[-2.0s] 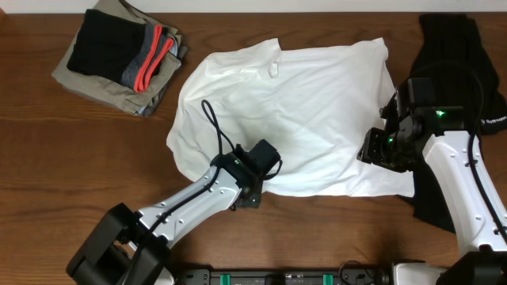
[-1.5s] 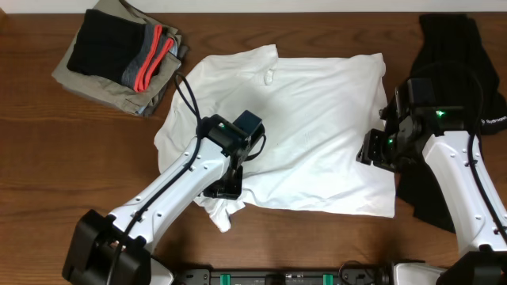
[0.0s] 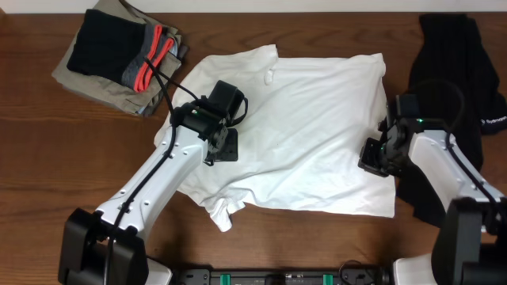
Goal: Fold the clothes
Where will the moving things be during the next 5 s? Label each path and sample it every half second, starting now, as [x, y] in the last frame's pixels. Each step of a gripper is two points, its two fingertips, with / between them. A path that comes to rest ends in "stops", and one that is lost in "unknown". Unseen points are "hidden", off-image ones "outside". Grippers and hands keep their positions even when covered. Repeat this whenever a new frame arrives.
white t-shirt: [281, 135] [285, 130] [291, 122] [299, 116] [297, 116] [297, 116] [297, 116] [297, 116] [297, 110] stops
robot's left gripper: [205, 150]/[229, 150] [206, 148]/[230, 148] [210, 140]/[233, 140] [206, 158]/[233, 158] [249, 206]/[269, 214] [263, 209]/[284, 220] [253, 212]/[281, 226] [244, 208]/[245, 208] [221, 175]/[221, 175] [220, 161]/[221, 161] [217, 157]/[218, 157]
robot's right gripper: [367, 169]/[367, 169] [359, 156]/[359, 156] [383, 120]/[383, 120] [392, 102]/[408, 111] [399, 100]/[419, 110] [396, 101]/[416, 110] [396, 102]/[416, 110] [396, 109]/[413, 116] [398, 137]/[419, 145] [382, 173]/[400, 181] [375, 182]/[397, 192]

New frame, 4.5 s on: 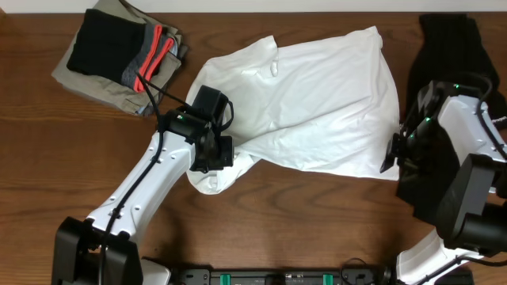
robot's left gripper: [220, 161]/[221, 161] [217, 157]/[218, 157] [215, 158]/[216, 158] [215, 159]/[216, 159] [215, 160]/[216, 160] [215, 160]/[216, 160] [215, 159]/[216, 159] [215, 159]/[216, 159] [215, 158]/[216, 158] [215, 158]/[216, 158] [211, 167]/[212, 167]
robot's right gripper: [382, 173]/[400, 181] [375, 182]/[397, 192] [377, 172]/[398, 182] [380, 170]/[396, 177] [394, 174]/[413, 186] [397, 151]/[419, 163] [386, 155]/[408, 163] [375, 159]/[396, 165] [375, 166]/[394, 172] [386, 173]/[386, 173] [397, 167]/[397, 167]

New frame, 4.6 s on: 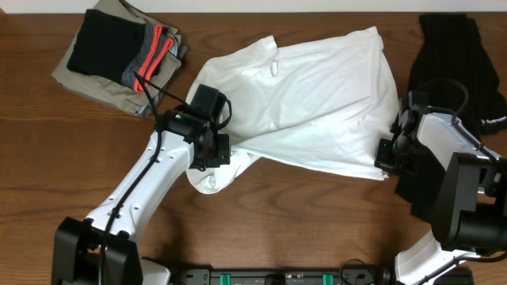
white t-shirt: [298, 109] [297, 111] [295, 113] [291, 112] [287, 110] stops
robot's left gripper: [215, 158]/[216, 158] [213, 167]/[214, 167] [214, 178]/[215, 178] [217, 145]/[217, 145] [217, 120]/[218, 120] [209, 123]/[221, 124] [165, 148]/[205, 141] [172, 171]/[198, 156] [180, 169]/[198, 158] [184, 170]/[197, 161] [190, 165]/[191, 164]
robot's right gripper: [386, 172]/[386, 172] [403, 161]/[403, 161] [409, 163]/[409, 163] [404, 136]/[404, 136] [390, 128]/[390, 128] [383, 119]/[392, 121] [376, 119]/[399, 125] stops

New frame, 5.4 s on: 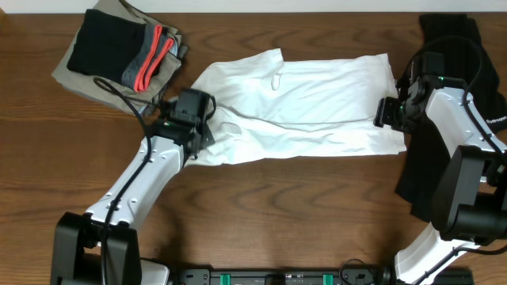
robot's left gripper: [192, 137]/[192, 137] [186, 123]/[187, 123] [174, 138]/[201, 132] [178, 97]/[216, 92] [220, 62]/[255, 67] [256, 70]/[288, 82] [262, 76]/[269, 79] [259, 71]/[260, 71] [240, 83]/[241, 84] [239, 90]/[239, 90] [237, 93]/[238, 93]
robot's right gripper: [376, 122]/[398, 128] [375, 122]/[398, 128] [375, 123]/[398, 128] [380, 86]/[409, 90] [368, 84]/[397, 86] [368, 86]/[397, 87] [368, 86]/[397, 87] [369, 80]/[397, 81] [369, 76]/[397, 77] [370, 58]/[397, 58] [364, 65]/[390, 66]

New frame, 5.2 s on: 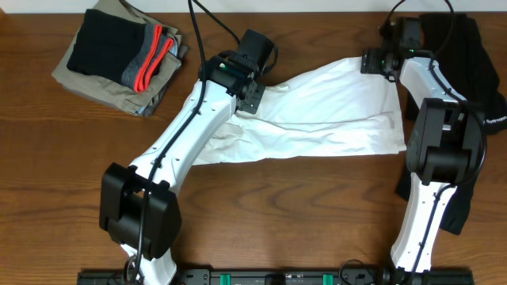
white t-shirt: [292, 116] [292, 116] [289, 120] [287, 122] [287, 123] [287, 123] [287, 123] [287, 123] [286, 124] [281, 128] [279, 131]
robot's left gripper: [237, 93]/[238, 93] [237, 93]/[238, 93] [232, 96]/[232, 96] [204, 102]/[205, 102] [205, 103]/[206, 103] [206, 103]/[206, 103] [206, 103]/[206, 103] [206, 103]/[206, 103] [205, 103]/[206, 103] [198, 113]/[199, 113] [194, 126]/[195, 126]
robot's right gripper: [364, 59]/[390, 61] [369, 56]/[384, 57] [383, 69]/[387, 70] [411, 68]/[411, 68] [389, 65]/[407, 69] [371, 69]/[384, 71] [370, 71]/[386, 73] [378, 75]/[382, 75] [382, 79]/[382, 79] [388, 95]/[388, 95] [389, 111]/[389, 111]

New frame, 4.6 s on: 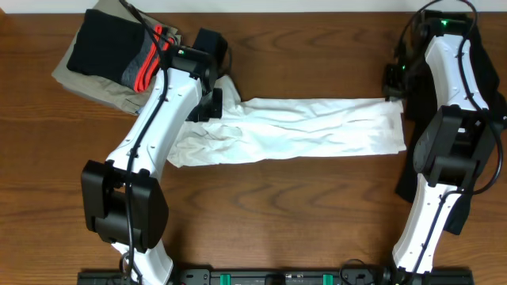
white t-shirt: [280, 129] [279, 131] [279, 131] [279, 131] [279, 131] [279, 131] [284, 127] [302, 121] [287, 123] [281, 124] [281, 124]
robot's left gripper: [196, 117]/[197, 117] [194, 131]/[195, 131] [185, 146]/[207, 148] [185, 139]/[212, 141] [185, 139]/[212, 141] [186, 138]/[212, 140] [186, 137]/[213, 138] [187, 136]/[213, 138] [186, 130]/[213, 132] [185, 125]/[212, 126] [186, 125]/[213, 127]
robot's right gripper: [388, 102]/[388, 102] [389, 112]/[389, 112] [387, 117]/[387, 117] [376, 124]/[395, 128] [376, 123]/[403, 128] [385, 130]/[392, 131] [395, 119]/[395, 119] [420, 91]/[420, 91] [363, 87]/[363, 87] [304, 116]/[321, 112] [303, 118]/[317, 115]

